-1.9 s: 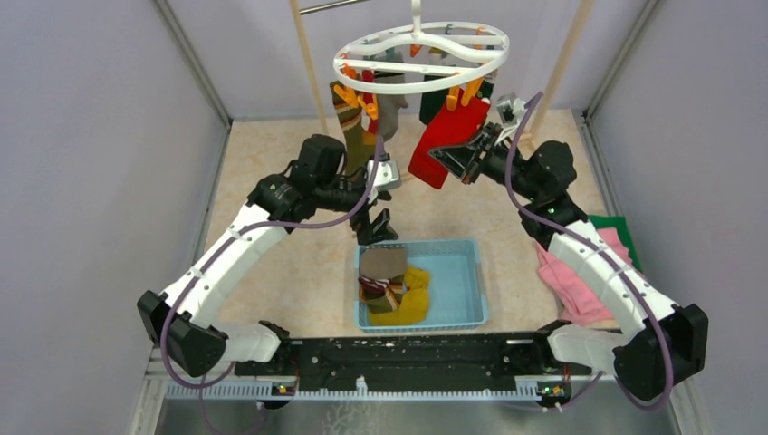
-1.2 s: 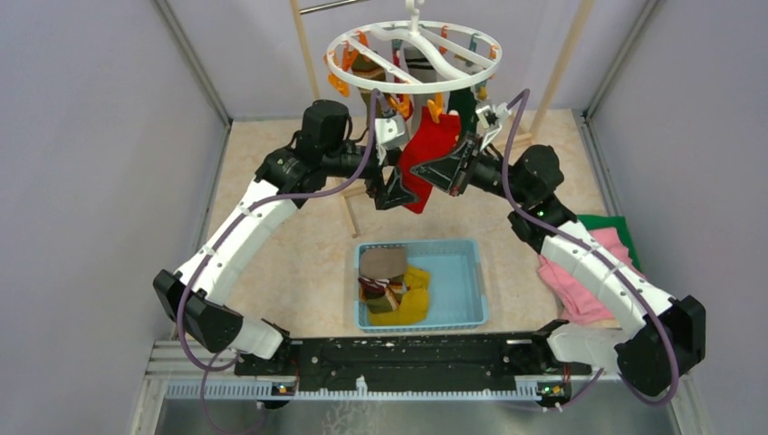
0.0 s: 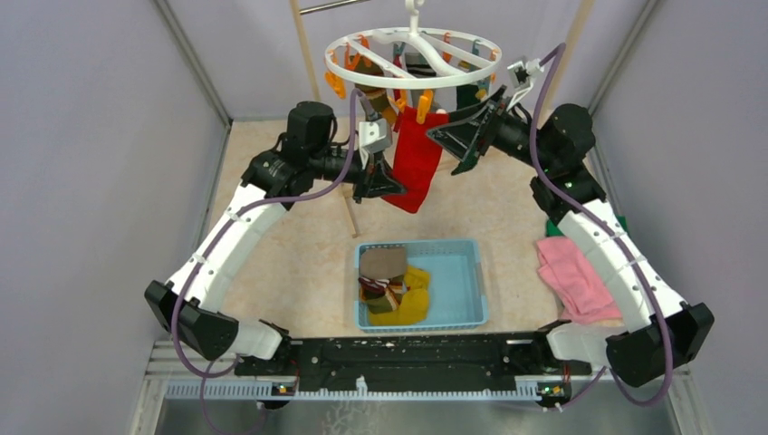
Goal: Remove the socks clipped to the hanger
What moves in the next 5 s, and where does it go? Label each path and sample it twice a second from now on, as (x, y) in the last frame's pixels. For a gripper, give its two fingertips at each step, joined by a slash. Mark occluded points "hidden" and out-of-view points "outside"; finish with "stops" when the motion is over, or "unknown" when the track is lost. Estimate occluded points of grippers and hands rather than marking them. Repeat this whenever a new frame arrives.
plain red sock: (415, 160) (412, 167) (409, 176) (399, 206) (395, 235) (391, 263) (391, 282) (386, 282) stops
green sock with yellow dots: (467, 126) (468, 126) (467, 125) (466, 123) (466, 122) (467, 121) (468, 119) (463, 107) (454, 98) (457, 101) (472, 123)
green sock with white cuff: (468, 91) (469, 90) (468, 88) (467, 87) (467, 87) (467, 87) (468, 88) (478, 99) (481, 107) (475, 98) (454, 105)
gray sock with black stripes: (419, 82) (420, 84) (422, 86) (424, 87) (423, 84) (423, 81) (422, 80) (415, 87) (410, 100) (403, 87) (411, 111)
red patterned sock: (398, 84) (399, 84) (399, 84) (399, 83) (398, 80) (397, 78) (396, 76) (392, 98) (386, 86) (381, 86) (384, 97)
olive striped sock: (374, 96) (374, 97) (373, 97) (374, 101) (372, 96) (371, 92) (369, 92) (367, 108) (363, 119) (358, 108) (364, 129)
robot's left gripper: (407, 189)/(407, 189) (407, 192)/(407, 192) (406, 194)/(406, 194) (395, 242)/(395, 242) (386, 255)/(384, 289) (388, 245)/(389, 262) (397, 269)/(397, 278) (388, 245)/(389, 280) (387, 230)/(387, 266) (377, 219)/(379, 255) (382, 219)/(385, 255)
robot's right gripper: (426, 131)/(439, 117) (406, 124)/(415, 112) (416, 100)/(417, 99) (415, 101)/(417, 100) (415, 103)/(416, 102) (414, 107)/(415, 107) (412, 112)/(414, 111) (414, 138)/(435, 128) (472, 138)/(506, 135) (473, 105)/(473, 105) (465, 126)/(466, 126)

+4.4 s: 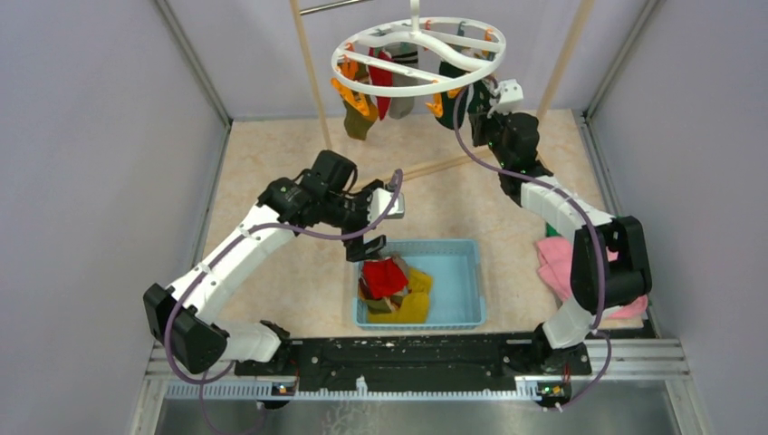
white round clip hanger: (416, 60) (419, 61) (414, 62) (408, 62) stops
green sock with yellow dots: (454, 96) (469, 119) (451, 146) (432, 158) (428, 156) (426, 154) (421, 160) (419, 161) (421, 157) (381, 223) (382, 250)
green sock with white cuff: (479, 96) (458, 104) (469, 111) (475, 117) (468, 120) stops
gray sock with black stripes: (402, 82) (409, 106) (427, 103) (434, 101) (423, 104) (432, 99) (432, 91) (431, 88) (433, 93) (431, 107) (431, 110)
red patterned sock: (380, 84) (383, 94) (403, 98) (415, 101) (404, 96) (414, 102) stops
olive striped sock: (356, 103) (363, 125) (372, 108) (383, 94) (370, 99) (386, 92) (383, 88) (384, 89) (384, 91) (383, 99) (383, 106)
robot's left gripper: (380, 221)/(382, 257) (381, 220)/(383, 255) (387, 210)/(391, 246) (402, 180)/(408, 215) (400, 169)/(408, 200) (408, 193)/(408, 193) (403, 198)/(403, 198) (402, 199)/(402, 199) (402, 197)/(402, 197) (393, 228)/(393, 228) (392, 289)/(392, 289)
robot's right gripper: (471, 114)/(474, 114) (473, 116)/(474, 115) (431, 155)/(431, 155) (405, 171)/(405, 170) (398, 177)/(398, 177) (397, 179)/(403, 175) (440, 136)/(463, 129) (437, 107)/(462, 102) (434, 88)/(444, 86) (434, 88)/(439, 87) (424, 94)/(429, 93)

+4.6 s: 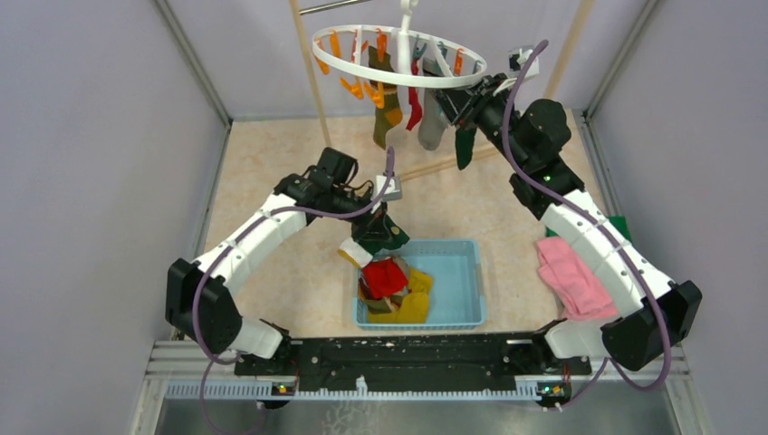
green sock with yellow dots: (374, 240) (385, 254) (397, 267) stops
green sock with white cuff: (464, 126) (467, 120) (470, 114) (463, 110) (460, 121) (452, 140) (431, 169) (414, 176) (412, 174) stops
gray sock with black stripes: (432, 108) (431, 110) (430, 112) (420, 111) (415, 119) (426, 109) (447, 106) (442, 143) (446, 137) stops
red patterned sock: (414, 101) (412, 101) (409, 102) (400, 100) (396, 105) (414, 98) (449, 88) (451, 107) (452, 113) (452, 114) (443, 114)
olive striped sock: (385, 100) (382, 108) (378, 116) (372, 119) (370, 123) (380, 108) (408, 87) (421, 103) stops
robot's left gripper: (393, 239)/(393, 239) (393, 275)/(392, 295) (393, 253)/(390, 286) (388, 250)/(385, 283) (386, 238)/(387, 271) (384, 211)/(389, 244) (388, 208)/(393, 240) (395, 197)/(399, 228) (400, 189)/(403, 219) (401, 188)/(401, 209) (404, 199)/(404, 199)
robot's right gripper: (433, 88)/(438, 87) (419, 99)/(432, 96) (466, 151)/(496, 151) (465, 103)/(468, 101) (469, 107)/(469, 106) (458, 148)/(459, 147) (423, 188)/(423, 187) (406, 190)/(406, 190) (403, 195)/(403, 195) (400, 196)/(400, 196) (404, 175)/(417, 163)

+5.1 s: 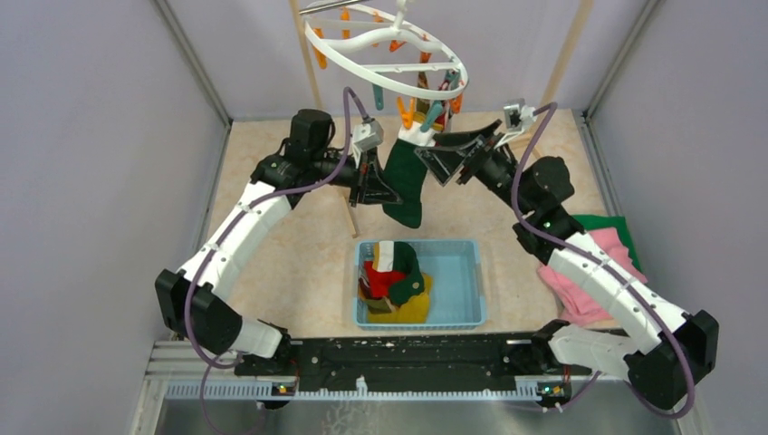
green sock with white cuff: (407, 175) (406, 180) (405, 184) (407, 236) (409, 281) stops
gray sock with black stripes: (445, 130) (446, 135) (446, 140) (450, 143) (448, 141) (458, 124) (453, 113) (451, 125) (435, 155) (416, 177) (408, 182)
red patterned sock: (442, 113) (448, 114) (454, 115) (451, 118) (448, 112) (460, 110) (445, 101) (451, 101) (466, 119) (464, 135) (461, 141)
olive striped sock: (426, 102) (429, 108) (432, 113) (437, 117) (437, 109) (438, 109) (423, 104) (433, 106) (434, 126) (440, 136) (448, 139)
wooden hanging rack: (434, 102) (434, 102) (434, 102) (434, 102) (434, 102) (434, 102) (434, 102) (434, 102) (434, 102) (446, 108) (455, 112)
robot's left gripper: (403, 199)/(403, 199) (402, 204)/(402, 204) (401, 207)/(401, 207) (404, 239)/(404, 239) (399, 281)/(393, 312) (393, 253)/(387, 287) (392, 244)/(387, 279) (389, 235)/(386, 271) (394, 212)/(398, 247) (401, 185)/(406, 219) (409, 187)/(411, 205)
robot's right gripper: (416, 147)/(434, 135) (413, 130)/(423, 121) (416, 109)/(418, 105) (415, 108)/(415, 107) (407, 114)/(408, 113) (439, 148)/(464, 136) (445, 121)/(468, 114) (453, 107)/(453, 107) (437, 146)/(437, 146) (410, 176)/(411, 176) (401, 176)/(401, 175)

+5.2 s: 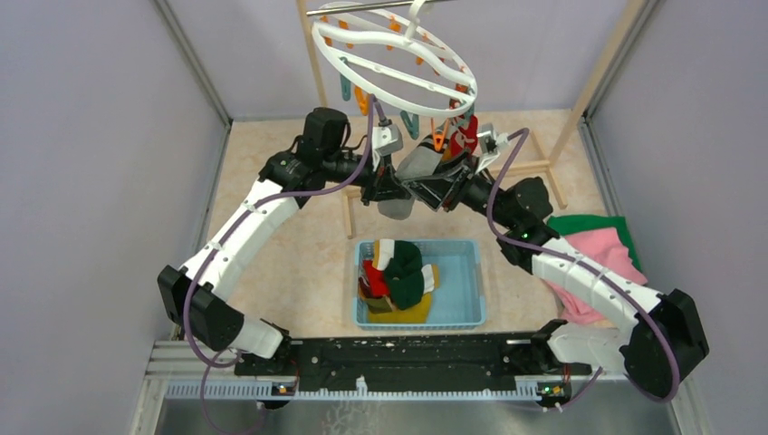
white round clip hanger: (396, 62) (396, 62) (396, 60) (401, 58) (407, 59) (409, 60) stops
gray sock with black stripes: (409, 178) (409, 183) (403, 190) (384, 177) (395, 179) (436, 183) (429, 186) (433, 177) (419, 190) stops
red patterned sock: (462, 141) (463, 143) (461, 147) (456, 158) (458, 164) (463, 165) (465, 169) (459, 157) (459, 169) (457, 169) (453, 163)
olive striped sock: (449, 139) (450, 143) (450, 142) (467, 129) (479, 124) (483, 132) (484, 147) (477, 142) (482, 152) (479, 149) (475, 148)
robot's left gripper: (411, 195)/(411, 195) (412, 196)/(412, 196) (407, 199)/(407, 200) (379, 175)/(379, 176) (379, 180)/(378, 195) (373, 165)/(379, 190) (394, 165)/(398, 189) (422, 169)/(430, 197) (421, 158)/(432, 180) (430, 180)/(430, 180) (430, 183)/(430, 183)
robot's right gripper: (404, 178)/(408, 171) (443, 167)/(449, 154) (442, 142)/(447, 131) (436, 138)/(442, 127) (427, 124)/(433, 113) (420, 125)/(427, 117) (428, 134)/(439, 122) (425, 138)/(437, 127) (424, 140)/(433, 131) (433, 135)/(439, 126) (430, 143)/(433, 133)

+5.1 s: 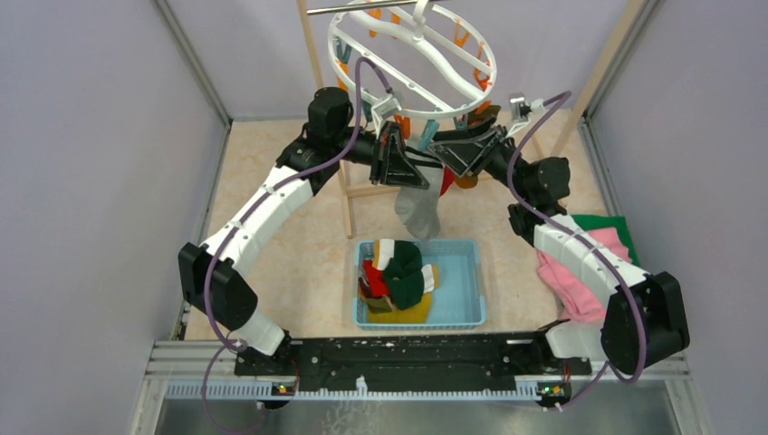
gray sock with black stripes: (420, 195) (420, 198) (417, 200) (406, 221) (409, 282) (404, 280) stops
red patterned sock: (452, 161) (454, 152) (454, 159) (454, 154) (444, 162) (450, 157) (448, 158) (437, 167) (419, 179) (404, 187) (402, 187)
olive striped sock: (474, 148) (482, 155) (474, 151) (485, 139) (472, 129) (471, 138) (472, 141) (471, 146) (467, 147) (460, 155) (450, 166)
robot's left gripper: (429, 184)/(429, 184) (430, 186)/(430, 186) (427, 187)/(427, 187) (417, 230)/(416, 231) (405, 270)/(402, 292) (394, 254)/(391, 285) (392, 213)/(393, 246) (397, 206)/(399, 239) (400, 188)/(406, 220) (407, 194)/(409, 213) (407, 200)/(407, 200)
robot's right gripper: (429, 142)/(432, 133) (423, 136)/(423, 130) (424, 126)/(424, 125) (417, 130)/(417, 129) (417, 122)/(417, 122) (423, 139)/(428, 132) (450, 159)/(475, 148) (436, 164)/(436, 164) (416, 176)/(416, 176) (397, 191)/(397, 190) (411, 171)/(429, 156)

